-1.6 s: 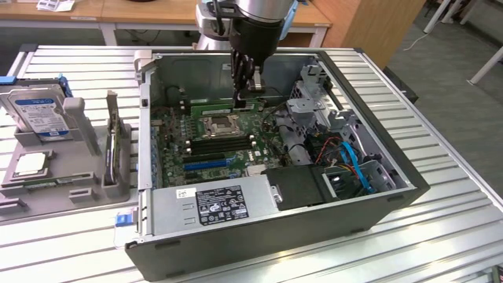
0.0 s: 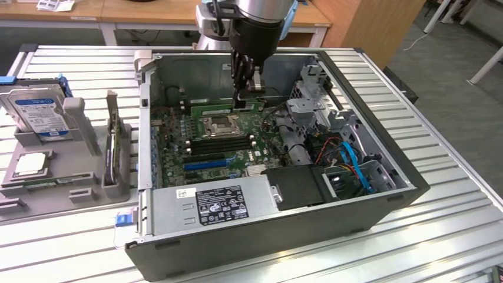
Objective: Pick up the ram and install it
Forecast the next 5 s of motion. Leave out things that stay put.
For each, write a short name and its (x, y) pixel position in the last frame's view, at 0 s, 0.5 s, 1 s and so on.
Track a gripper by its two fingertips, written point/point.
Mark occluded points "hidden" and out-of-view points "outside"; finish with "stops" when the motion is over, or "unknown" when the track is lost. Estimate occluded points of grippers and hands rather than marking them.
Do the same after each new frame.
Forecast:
green RAM stick: (226, 109) (226, 110) (226, 111) (226, 113) (226, 114) (226, 115) (226, 116) (226, 117) stops
black robot gripper: (240, 108)/(240, 105) (240, 110)/(240, 106) (239, 111)/(239, 107) (239, 112)/(239, 108) (239, 113)/(239, 109) (239, 114)/(239, 110) (239, 114)/(239, 110) (239, 115)/(239, 111) stops

